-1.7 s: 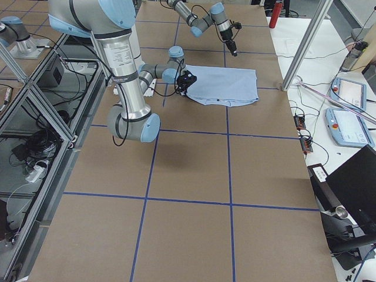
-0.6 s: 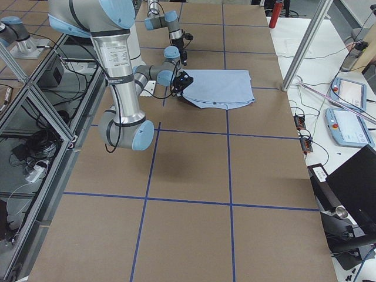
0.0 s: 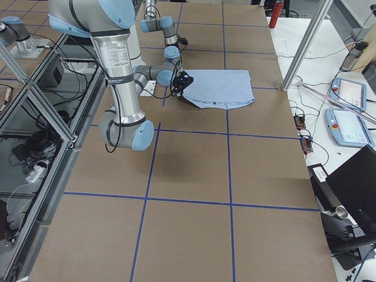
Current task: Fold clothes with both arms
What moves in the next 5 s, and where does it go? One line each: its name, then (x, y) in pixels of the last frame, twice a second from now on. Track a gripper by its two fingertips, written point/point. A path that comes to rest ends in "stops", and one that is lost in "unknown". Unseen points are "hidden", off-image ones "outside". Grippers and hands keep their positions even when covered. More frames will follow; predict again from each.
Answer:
light blue shirt: (217, 88) (216, 88) (214, 88) (211, 89) (215, 90) (217, 91) (219, 92) (220, 92) stops
robot's left gripper: (177, 69)/(180, 71) (177, 70)/(179, 71) (177, 70)/(177, 70) (173, 59)/(173, 59) (194, 53)/(194, 53) (212, 56)/(212, 56) (232, 63)/(232, 63) (239, 56)/(242, 59) (230, 47)/(233, 49) (228, 46)/(232, 49) (227, 48)/(230, 51)
robot's right gripper: (182, 94)/(182, 95) (182, 93)/(181, 93) (182, 92)/(181, 93) (177, 85)/(176, 86) (199, 81)/(198, 82) (218, 87)/(217, 87) (237, 93)/(236, 94) (252, 89)/(246, 97) (232, 86)/(227, 92) (223, 94)/(223, 94) (244, 101)/(244, 101)

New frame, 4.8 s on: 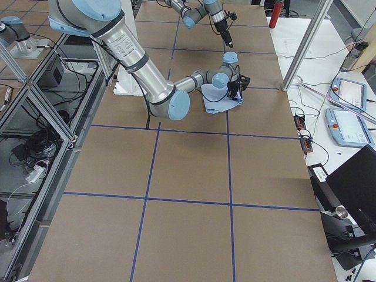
robot's left gripper: (228, 47)/(231, 49) (223, 55)/(226, 58) (222, 64)/(225, 68) (225, 39)/(224, 44) (229, 8)/(225, 14) outside/(216, 5) outside/(211, 4) outside/(209, 3) stops
robot's right gripper: (235, 100)/(235, 100) (256, 100)/(256, 100) (262, 110)/(262, 110) (246, 134)/(245, 140) (221, 160)/(223, 178) (211, 175)/(213, 194) (209, 175)/(210, 195) (209, 176)/(210, 196) (208, 175)/(210, 195) (206, 172)/(207, 192) (205, 172)/(207, 192)

